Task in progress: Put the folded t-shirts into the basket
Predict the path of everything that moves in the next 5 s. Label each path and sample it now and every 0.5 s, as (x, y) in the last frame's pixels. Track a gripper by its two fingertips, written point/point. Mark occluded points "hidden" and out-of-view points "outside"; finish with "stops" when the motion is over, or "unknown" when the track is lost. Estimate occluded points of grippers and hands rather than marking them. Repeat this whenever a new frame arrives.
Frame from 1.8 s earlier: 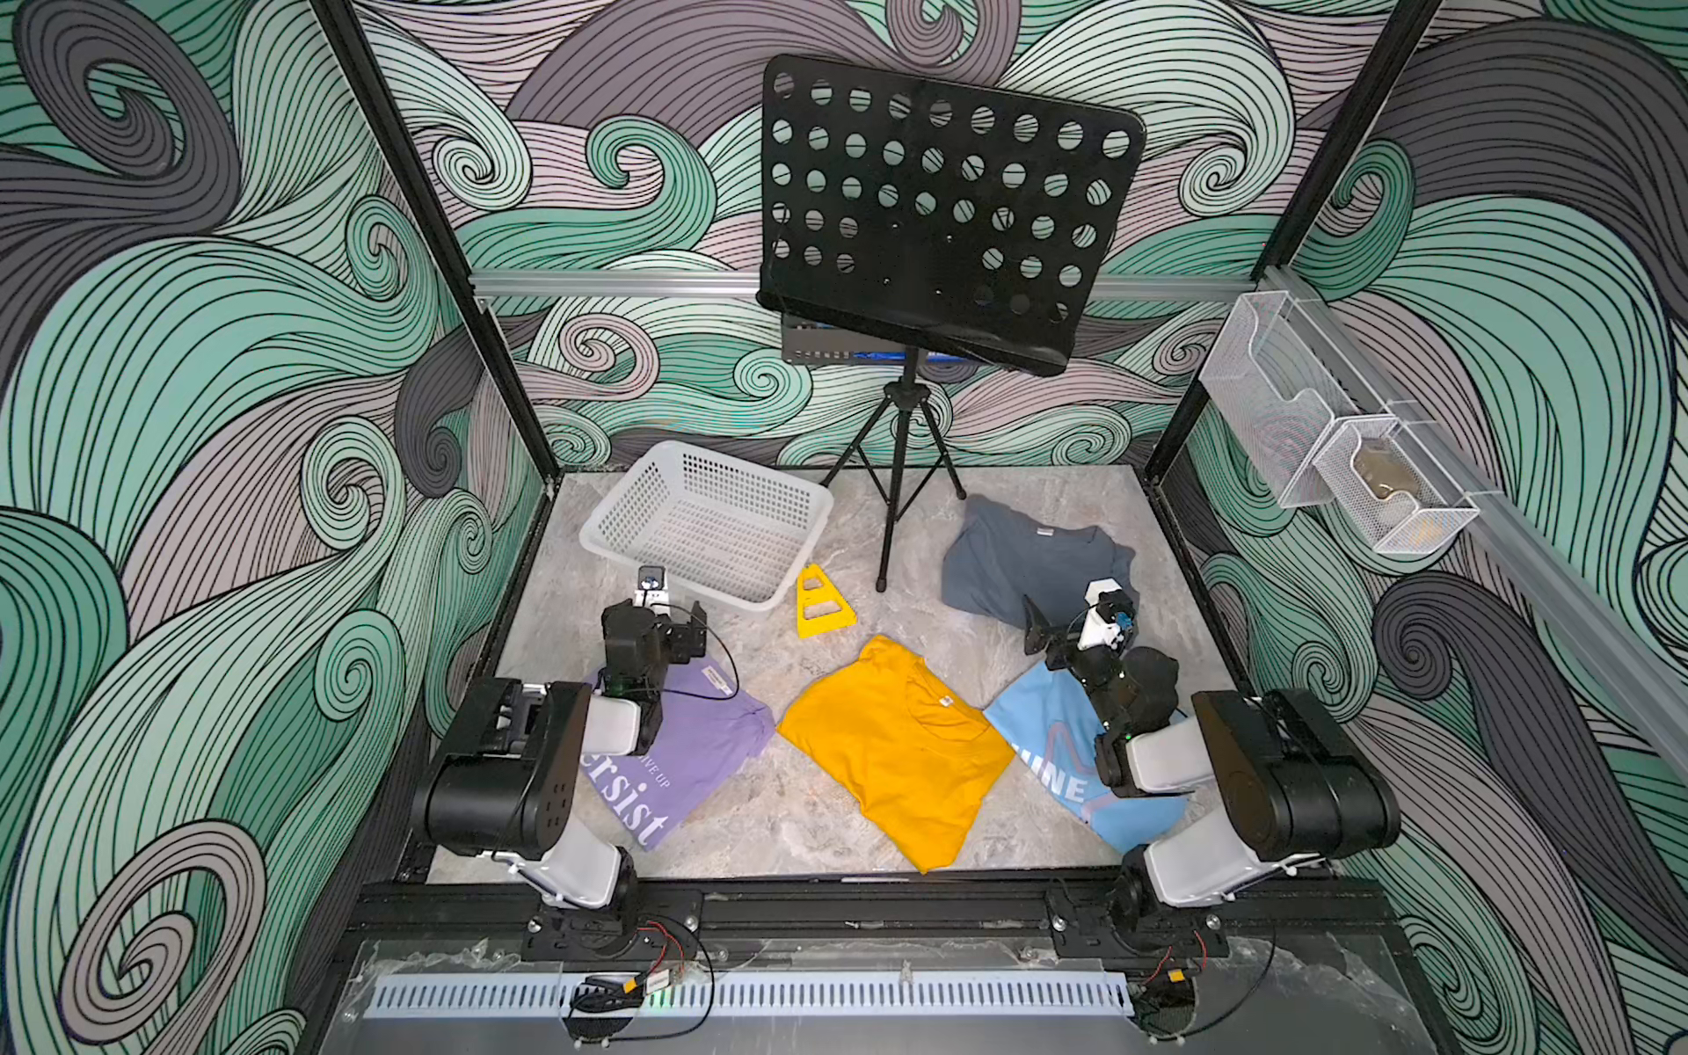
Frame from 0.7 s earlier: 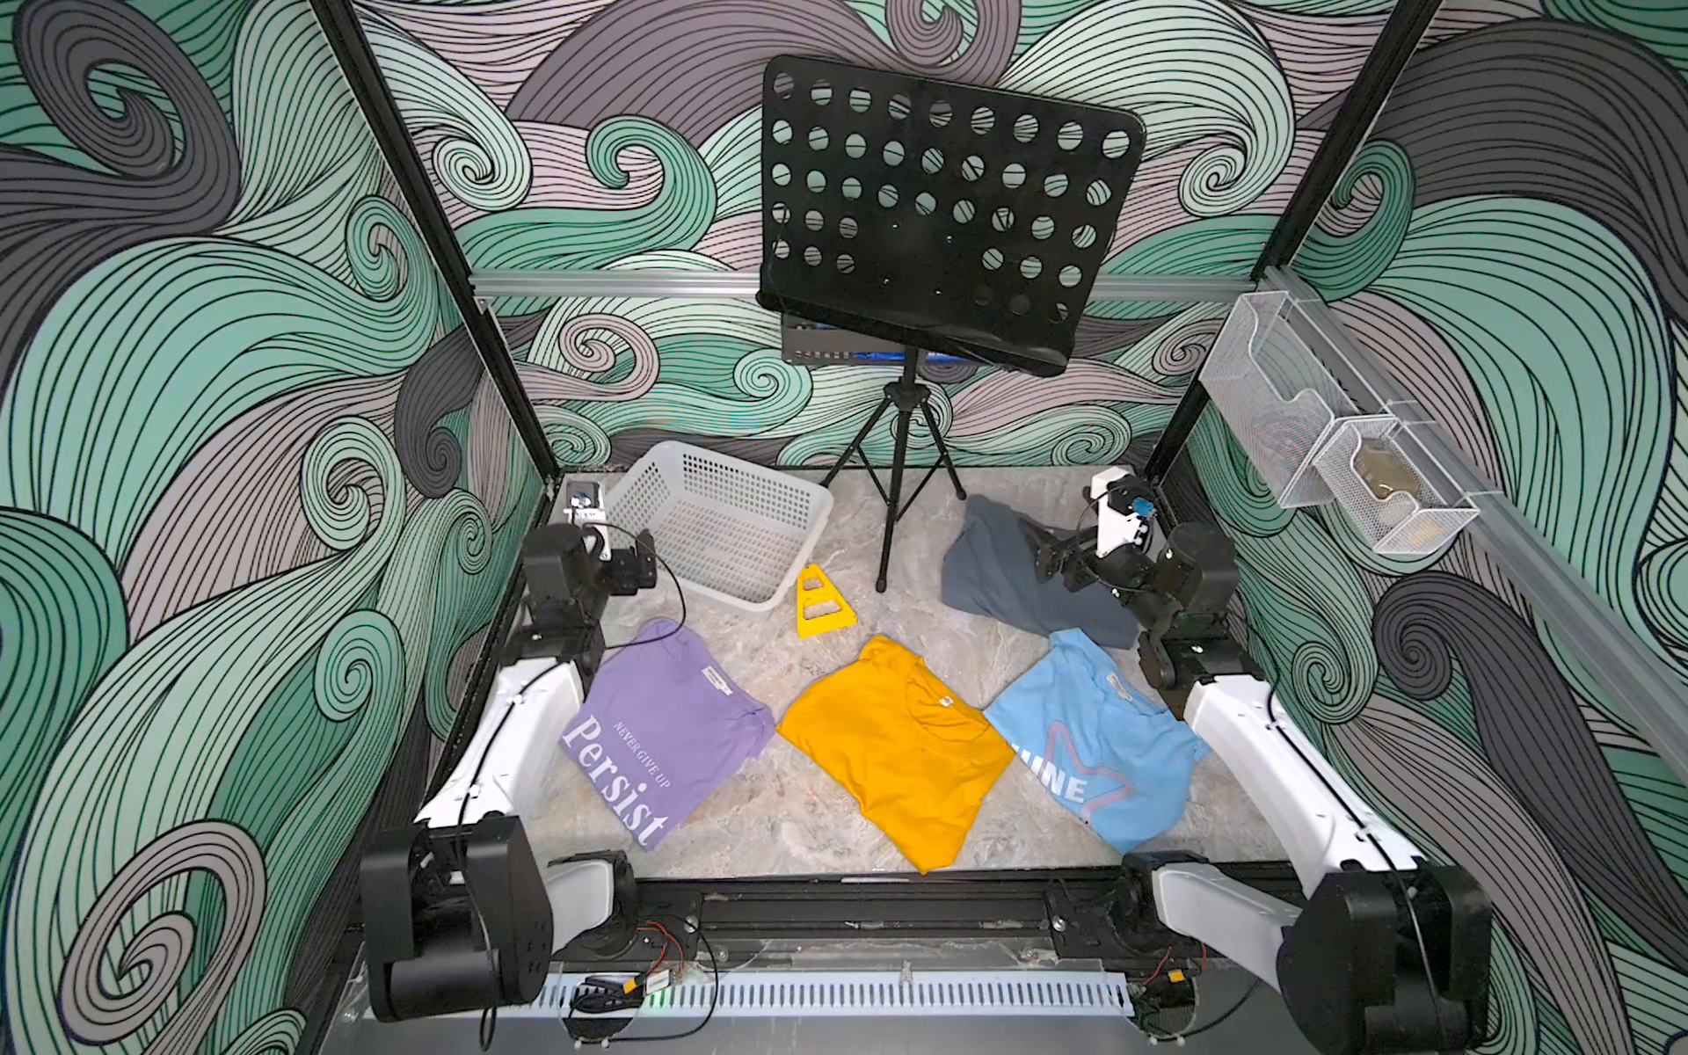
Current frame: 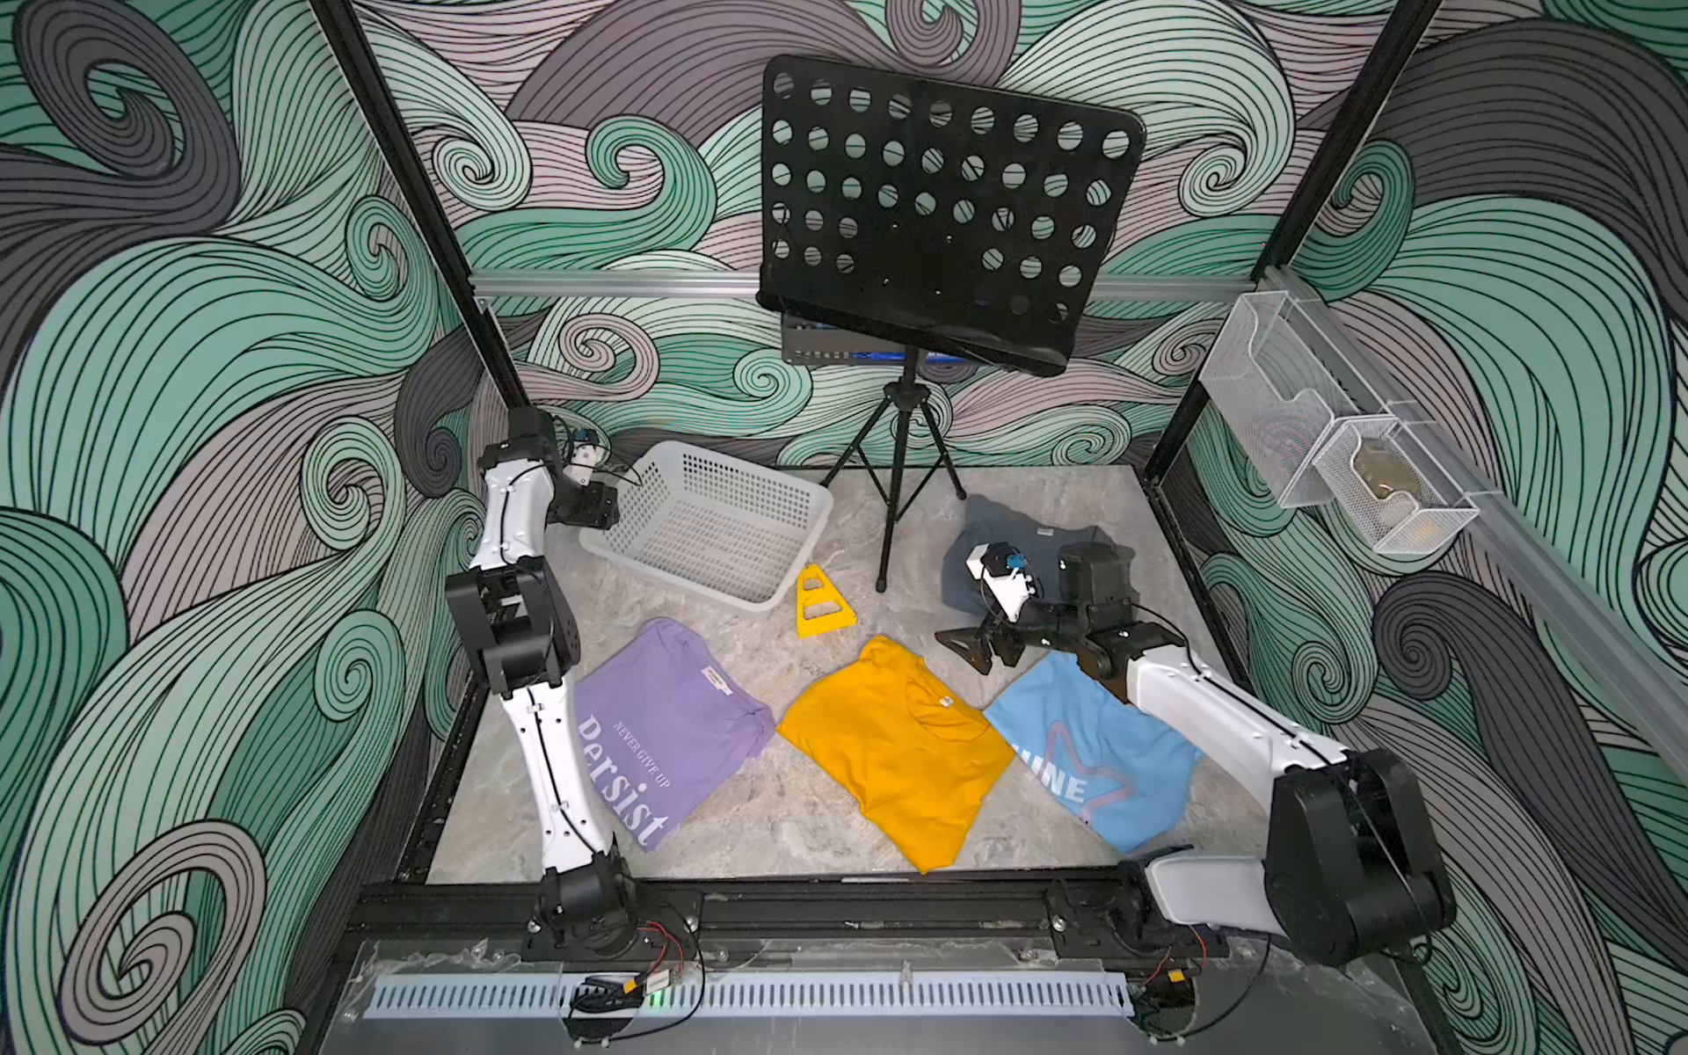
white plastic basket: (704, 522) (733, 533) (749, 535) stops
yellow triangular plastic piece: (823, 604) (842, 612) (862, 615) stops
robot's left gripper: (579, 513)/(619, 517) (621, 579)/(652, 578) (632, 580)/(671, 578) (669, 616)/(708, 644) (793, 730)/(799, 777) (805, 769)/(799, 820) (832, 801)/(819, 858) (810, 743)/(812, 794) (804, 754)/(805, 813) (780, 691)/(804, 738) (796, 705)/(812, 736)
robot's right gripper: (937, 635)/(967, 587) (938, 638)/(968, 588) (921, 659)/(947, 607) (939, 735)/(951, 685) (962, 767)/(971, 721) (959, 731)/(970, 689) (937, 696)/(946, 653) (955, 702)/(969, 664) (938, 690)/(955, 652) (937, 701)/(957, 667) (930, 700)/(942, 678)

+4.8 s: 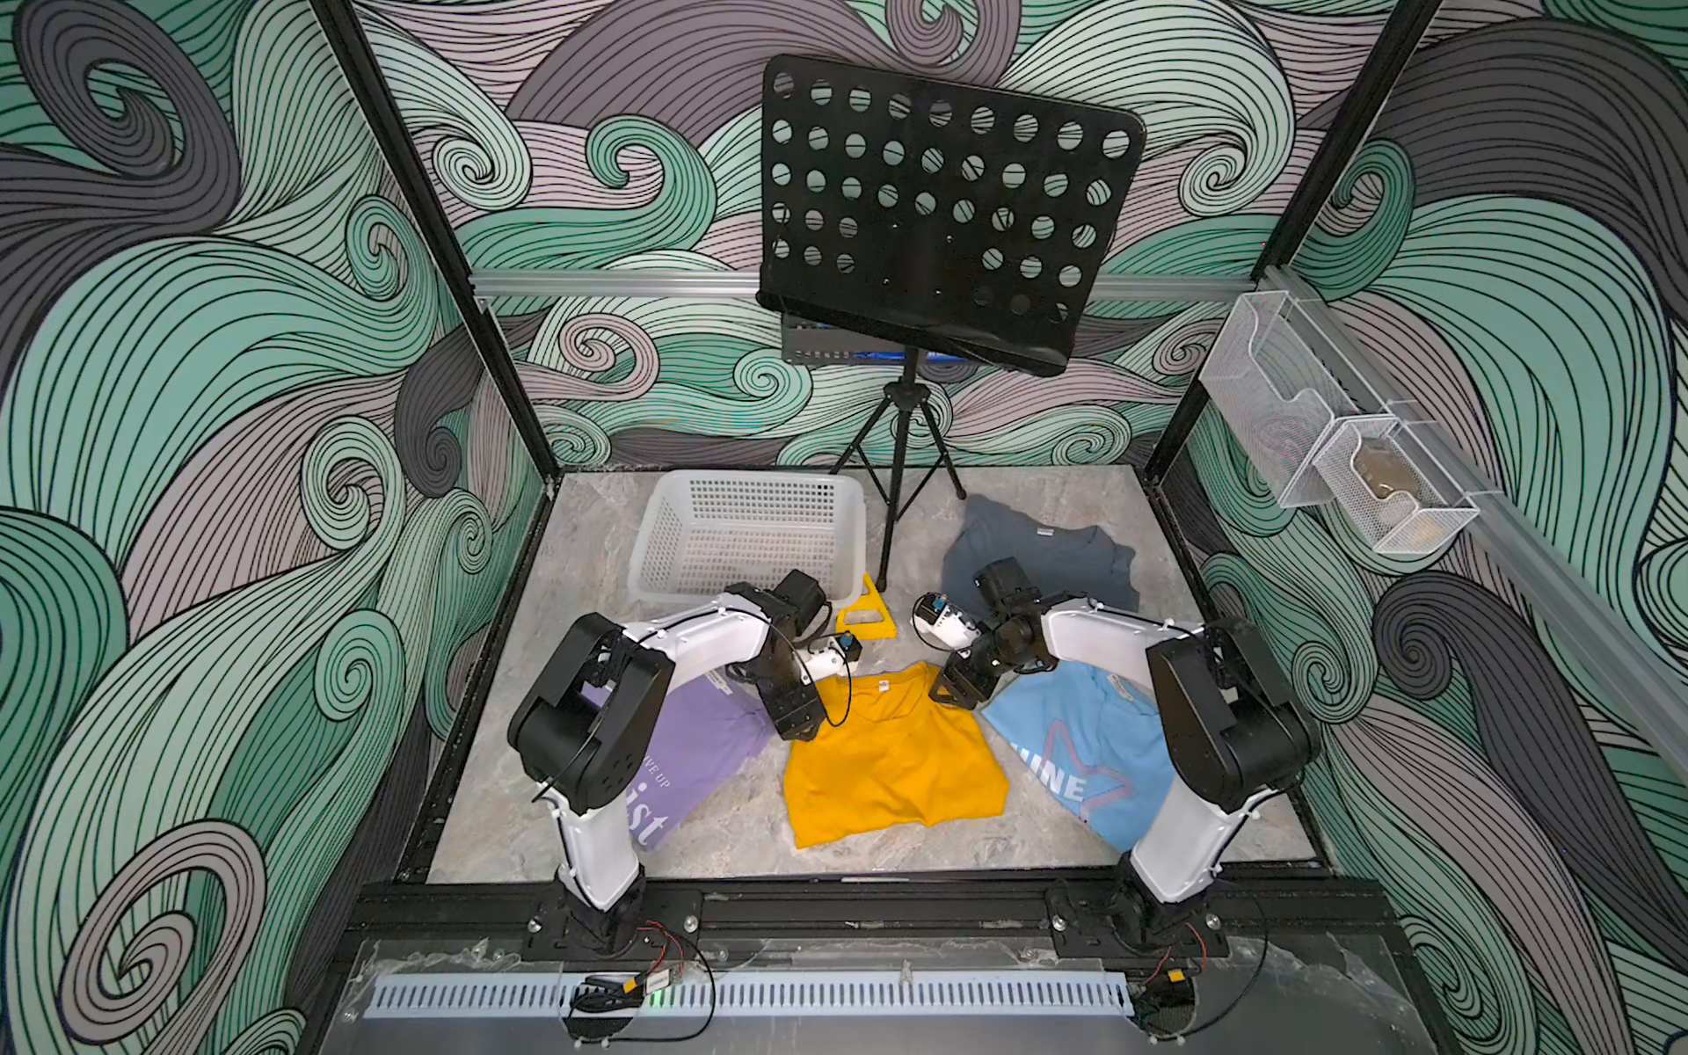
yellow t-shirt: (891, 757) (889, 759) (875, 733) (826, 632) (761, 532) (753, 524) (750, 547) stops
robot's left gripper: (789, 698)/(810, 738) (807, 723)/(812, 732) (797, 708)/(799, 711) (745, 608)/(747, 612) (676, 490)/(680, 493) (683, 498)/(687, 501) (680, 528)/(682, 531) (678, 513)/(695, 529) (663, 481)/(701, 509) (655, 657)/(682, 703) (721, 734)/(730, 764)
robot's right gripper: (933, 698)/(950, 668) (930, 701)/(933, 695) (927, 679)/(929, 673) (887, 607)/(888, 599) (807, 491)/(811, 484) (795, 485)/(799, 481) (788, 518)/(791, 514) (795, 517)/(811, 502) (801, 503)/(826, 476) (864, 585)/(882, 537) (955, 618)/(978, 580)

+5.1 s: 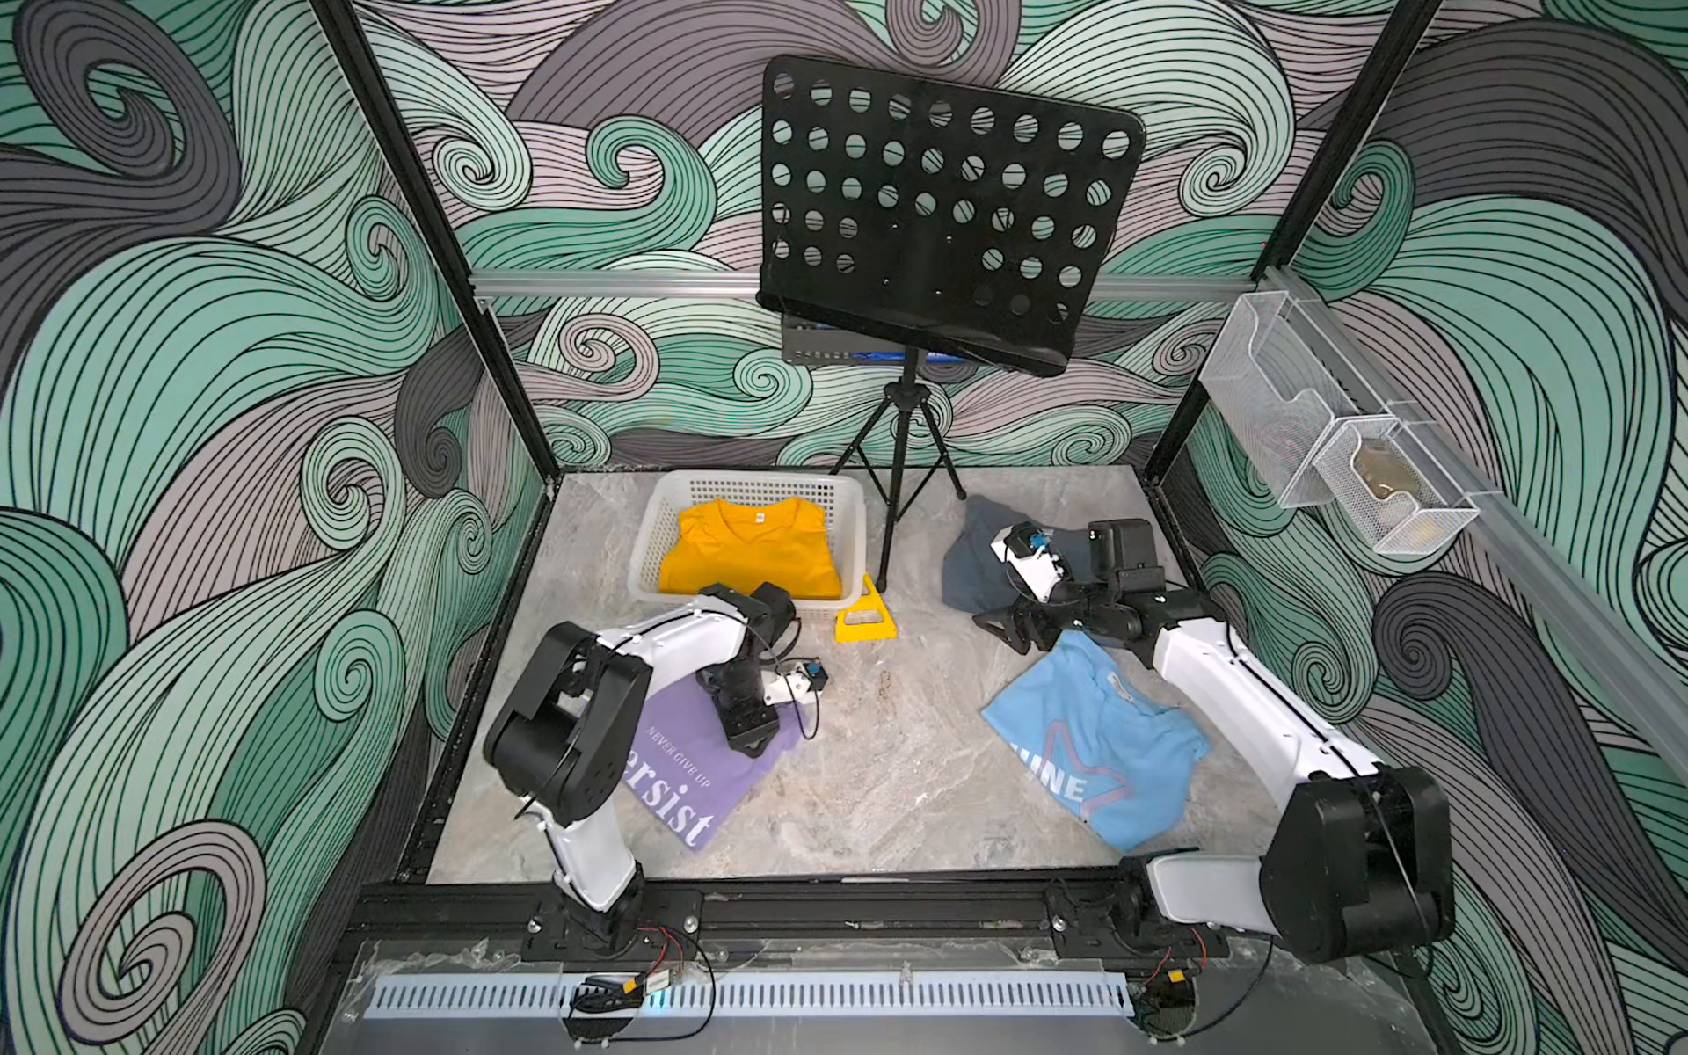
purple t-shirt: (694, 741) (799, 731) (799, 732) (828, 757) (828, 757) (828, 754) (826, 749) (828, 744) (819, 681) (779, 574) (755, 537)
robot's left gripper: (747, 731)/(757, 756) (868, 695)/(890, 719) (745, 735)/(760, 768) (784, 785)/(793, 828) (729, 681)/(758, 720) (737, 671)/(767, 709) (747, 679)/(766, 703) (759, 694)/(760, 696) (752, 655)/(754, 659) (689, 538)/(692, 543) (681, 476)/(685, 479)
robot's right gripper: (974, 619)/(999, 582) (980, 637)/(1005, 603) (913, 712)/(925, 675) (920, 708)/(935, 671) (908, 730)/(920, 691) (906, 723)/(917, 689) (904, 719)/(914, 688) (903, 702)/(905, 698) (894, 659)/(896, 653) (844, 535)/(846, 529) (811, 491)/(815, 486)

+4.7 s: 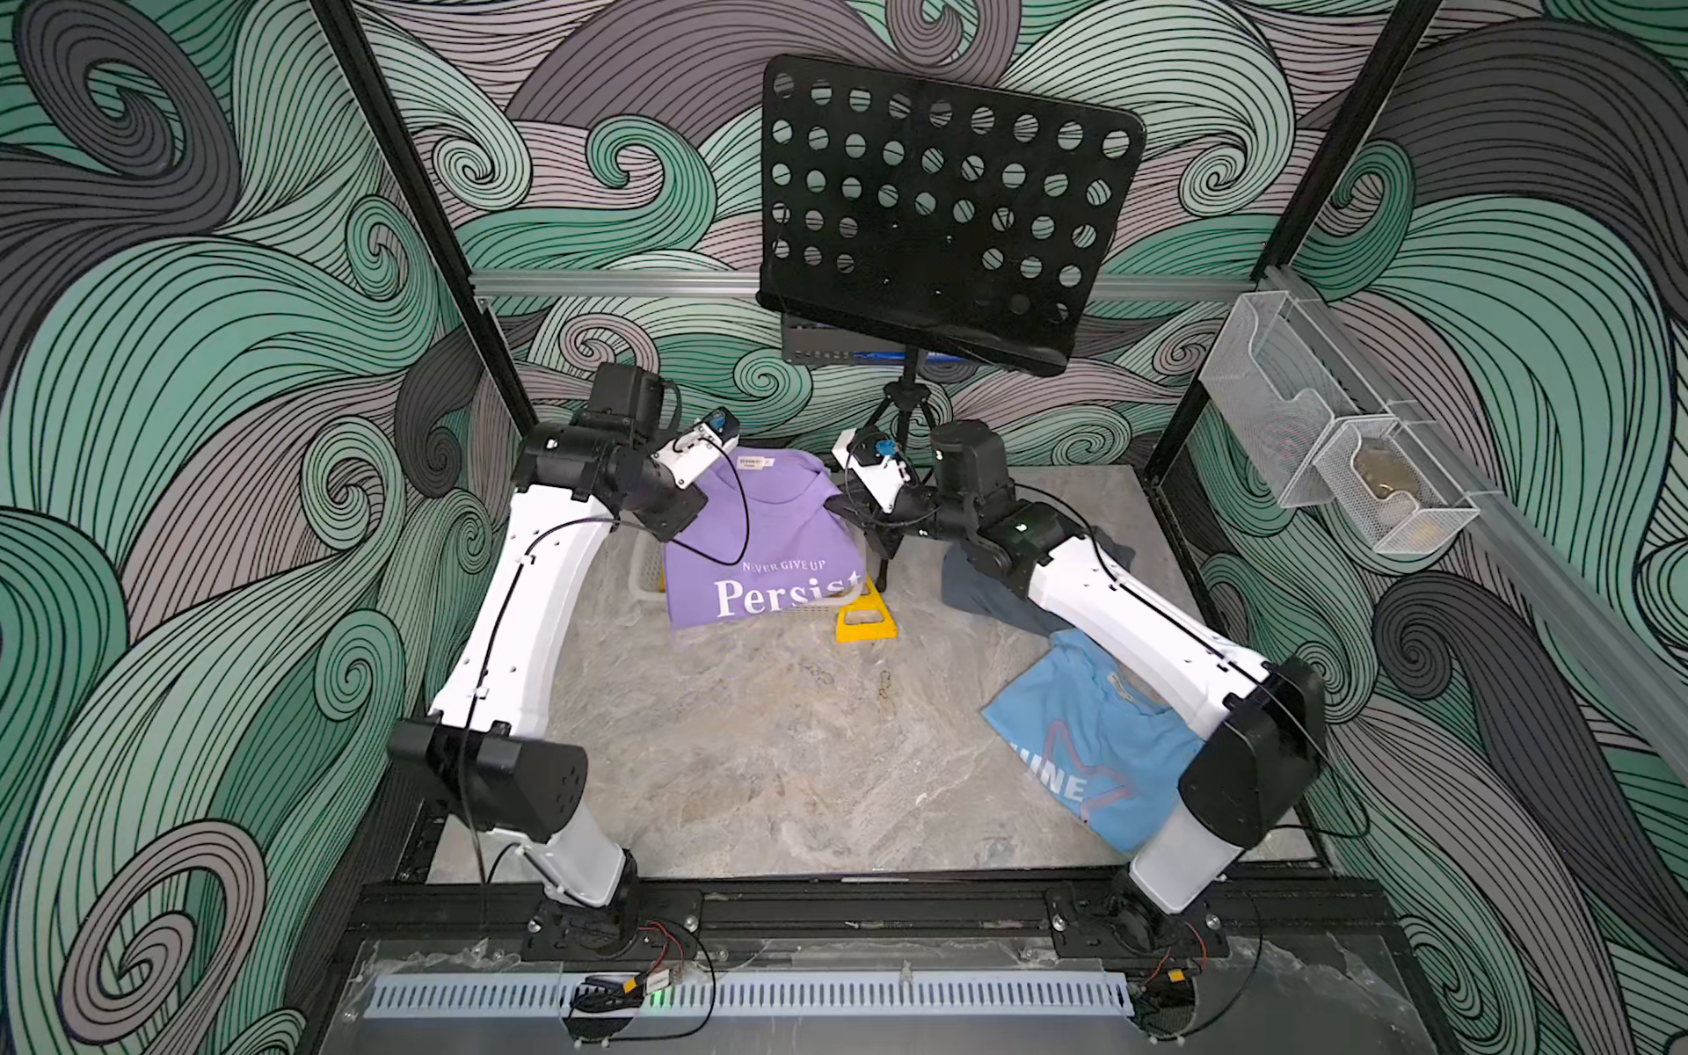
light blue t-shirt: (1094, 738) (1094, 738) (1094, 738) (1094, 738) (1094, 738) (1094, 738) (1093, 738) (1064, 741) (984, 755) (942, 765) (942, 765)
robot's left gripper: (681, 499)/(686, 503) (685, 476)/(688, 480) (685, 491)/(689, 495) (692, 512)/(695, 516) (681, 498)/(697, 514) (673, 478)/(709, 505) (666, 534)/(718, 565) (673, 568)/(725, 601) (654, 576)/(707, 606) (793, 659)/(821, 704) (850, 679)/(873, 732)
robot's right gripper: (827, 500)/(830, 495) (806, 492)/(810, 488) (809, 527)/(813, 523) (811, 524)/(814, 520) (807, 507)/(820, 495) (833, 510)/(858, 481) (970, 640)/(999, 587) (1008, 760)/(1026, 714) (894, 828)/(882, 772) (963, 710)/(979, 662) (991, 721)/(1017, 687)

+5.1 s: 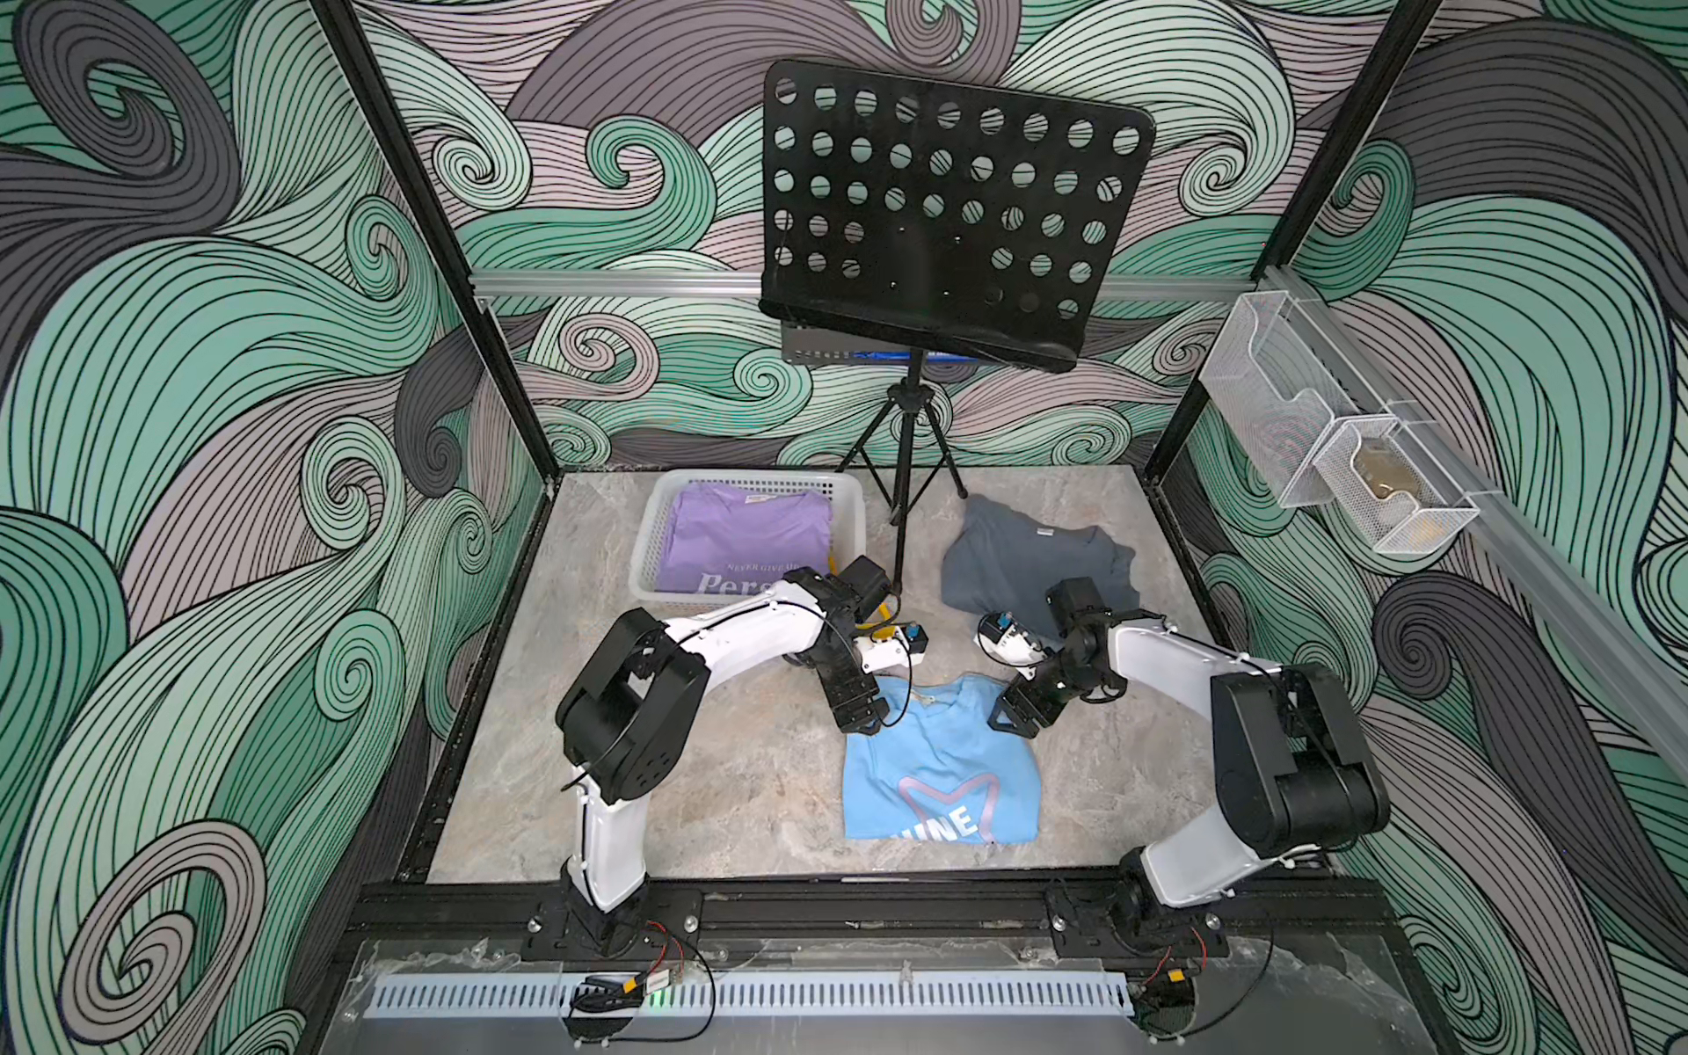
light blue t-shirt: (942, 765) (936, 762) (930, 742) (899, 667) (783, 554) (746, 506) (748, 527) (749, 538) stops
robot's left gripper: (851, 678)/(873, 731) (856, 695)/(869, 727) (859, 711)/(861, 714) (823, 654)/(825, 658) (707, 531)/(710, 536) (684, 487)/(688, 490) (684, 509)/(687, 512) (682, 518)/(685, 522) (671, 500)/(689, 517) (668, 487)/(704, 512) (667, 526)/(721, 558)
robot's right gripper: (991, 726)/(1016, 695) (986, 716)/(999, 699) (983, 701)/(985, 697) (959, 634)/(960, 629) (845, 530)/(847, 524) (791, 474)/(794, 470) (797, 501)/(799, 497) (792, 505)/(795, 501) (800, 491)/(814, 476) (836, 504)/(858, 476) (964, 582)/(999, 541)

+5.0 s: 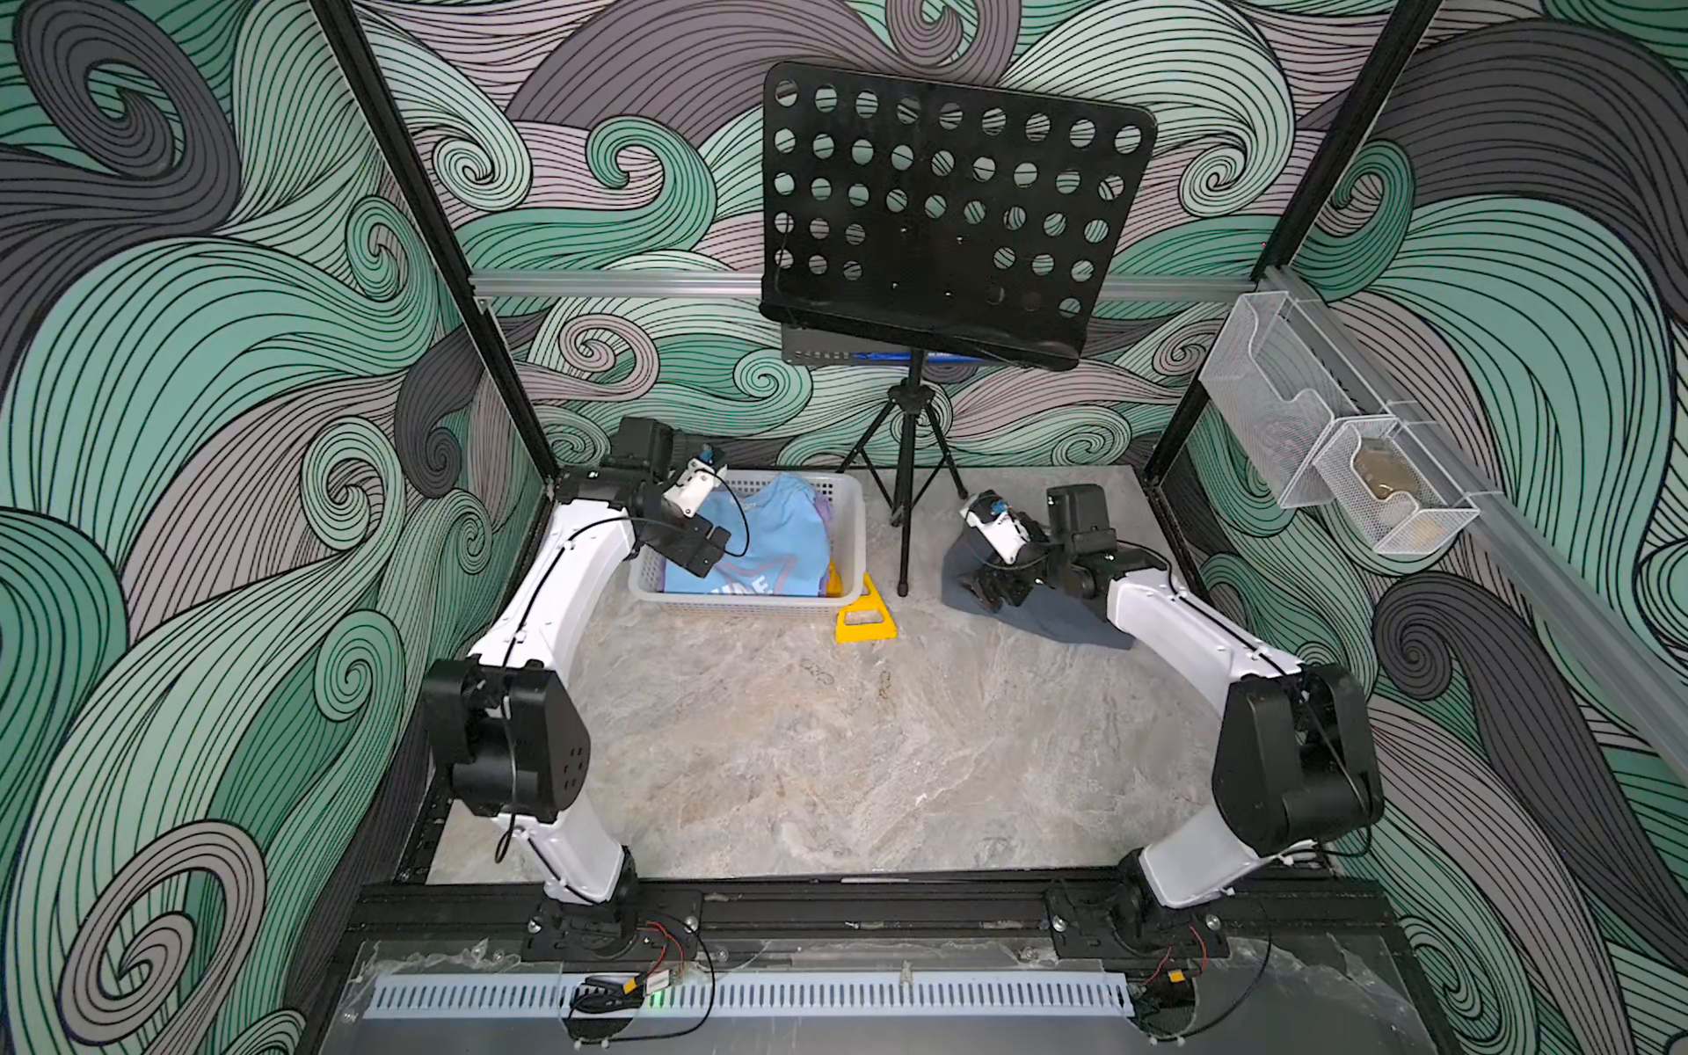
dark grey t-shirt: (1037, 572) (1037, 572) (1032, 645) (1005, 715) (979, 730) (973, 733) (973, 733) (971, 735) (958, 700) (900, 614) (794, 523)
robot's left gripper: (667, 521)/(720, 554) (673, 547)/(727, 579) (670, 563)/(723, 595) (673, 579)/(726, 611) (803, 644)/(836, 689) (856, 679)/(889, 722) (870, 686)/(899, 721) (892, 696)/(898, 702) (884, 667)/(886, 671) (835, 598)/(837, 602) (714, 491)/(719, 495)
robot's right gripper: (955, 579)/(988, 537) (964, 600)/(990, 571) (998, 657)/(1006, 644) (927, 800)/(925, 768) (980, 689)/(994, 655) (1032, 674)/(1063, 655) (1022, 679)/(1045, 662) (1025, 674)/(1026, 672) (1025, 640)/(1027, 637) (989, 576)/(991, 573) (857, 472)/(859, 469)

